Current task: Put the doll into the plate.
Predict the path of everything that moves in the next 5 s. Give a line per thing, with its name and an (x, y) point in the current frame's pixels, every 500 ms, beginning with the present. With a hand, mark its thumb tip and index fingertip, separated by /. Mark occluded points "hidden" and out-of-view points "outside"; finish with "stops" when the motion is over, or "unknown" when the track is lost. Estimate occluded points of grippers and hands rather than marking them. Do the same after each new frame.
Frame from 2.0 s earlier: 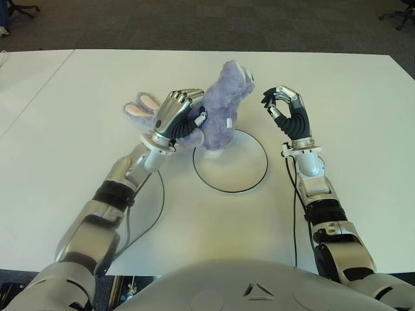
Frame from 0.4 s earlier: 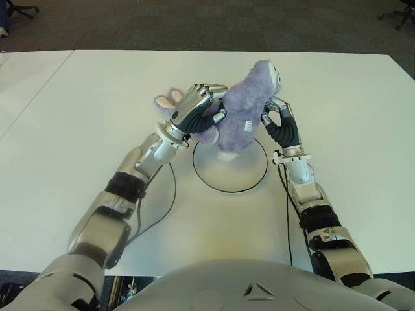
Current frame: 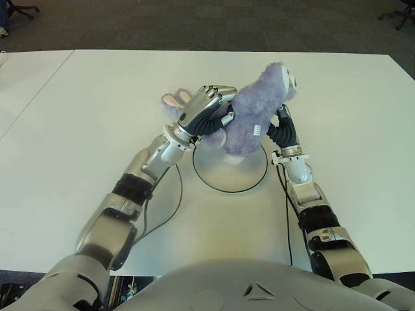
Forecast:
purple plush rabbit doll: (233, 115) (238, 126) (235, 137) (233, 138) (232, 138) (230, 137) (228, 135) (224, 130) (221, 126) (223, 125) (226, 125)
clear dark-rimmed plate: (230, 161) (230, 161) (230, 161) (230, 161) (230, 161) (231, 161) (229, 158) (226, 154) (222, 150) stops
left robot hand: (231, 107)/(237, 94) (233, 113)/(242, 109) (235, 133)/(247, 133) (228, 139)/(241, 138) (230, 150)/(238, 131) (232, 161)/(235, 123) (228, 163)/(229, 117) (220, 160)/(222, 112) (211, 155)/(213, 107) (202, 152)/(205, 102) (195, 150)/(197, 99)
right robot hand: (267, 113)/(265, 102) (257, 118)/(249, 103) (246, 125)/(258, 98) (246, 126)/(260, 98) (247, 126)/(261, 98) (248, 125)/(262, 98) (250, 125)/(262, 99) (252, 124)/(260, 101) (253, 123)/(259, 102) stops

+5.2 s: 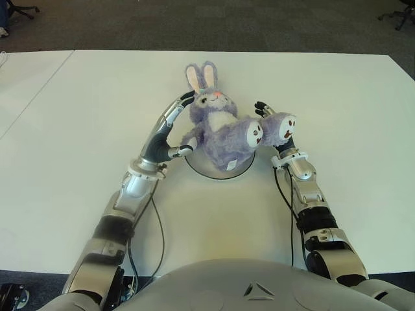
left robot hand: (193, 149)/(194, 98) (180, 135)/(174, 87) (152, 116)/(134, 75) (140, 99)/(123, 82) (159, 99)/(145, 91) (192, 100)/(182, 93) (197, 102)/(189, 95) (197, 103)/(189, 95) (189, 101)/(179, 93) (180, 98)/(171, 93) (176, 98)/(167, 93)
right robot hand: (252, 124)/(257, 103) (252, 124)/(257, 104) (253, 124)/(257, 103) (259, 119)/(266, 98) (260, 115)/(274, 92) (253, 110)/(273, 88) (247, 110)/(271, 90) (243, 111)/(270, 92) (242, 111)/(268, 92) (241, 111)/(261, 93) (240, 114)/(260, 94)

